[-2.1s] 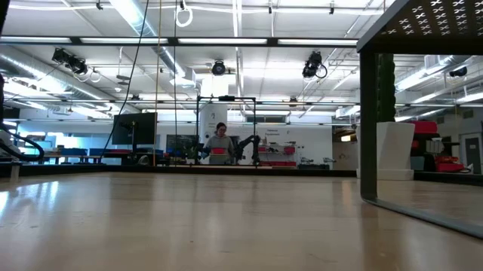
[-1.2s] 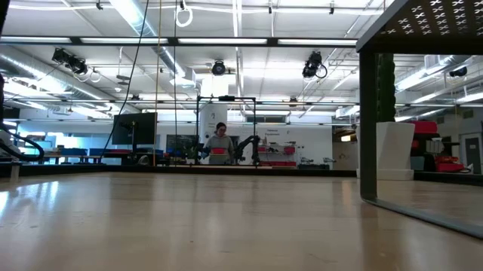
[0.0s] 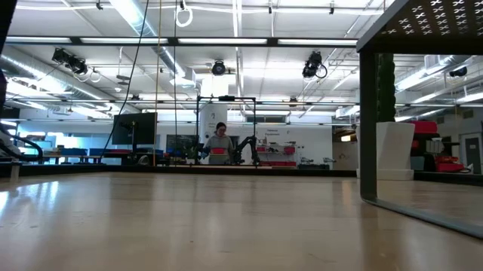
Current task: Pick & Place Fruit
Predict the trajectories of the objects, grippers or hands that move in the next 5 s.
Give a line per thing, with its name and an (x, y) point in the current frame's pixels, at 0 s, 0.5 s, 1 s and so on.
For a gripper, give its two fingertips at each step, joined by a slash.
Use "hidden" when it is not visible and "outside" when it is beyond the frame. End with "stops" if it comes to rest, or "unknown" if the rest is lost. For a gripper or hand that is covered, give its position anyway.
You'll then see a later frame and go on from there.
robot's left gripper: outside (317, 5)/outside outside (227, 4)/outside (186, 8)/outside (157, 17)/(155, 1) (150, 35)/(147, 21) (153, 61)/(150, 50) (150, 44)/(146, 31) (140, 31)/(133, 17) (132, 30)/(127, 17)
robot's right gripper: outside outside outside (409, 17)/(406, 19) (398, 51)/(394, 52) (391, 64)/(388, 66) (386, 67)/(383, 68) (388, 73)/(384, 74) (387, 69)/(384, 70) (384, 56)/(381, 58) (387, 49)/(384, 51)

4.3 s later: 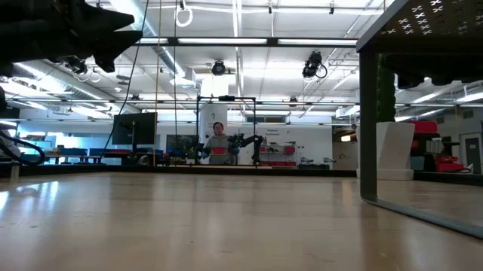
robot's left gripper: (143, 34)/(135, 20) (135, 29)/(130, 15) (133, 44)/(128, 33) (134, 62)/(132, 54) stops
robot's right gripper: (383, 61)/(380, 62) (386, 47)/(383, 49) (389, 63)/(386, 64) (379, 73)/(377, 74) stops

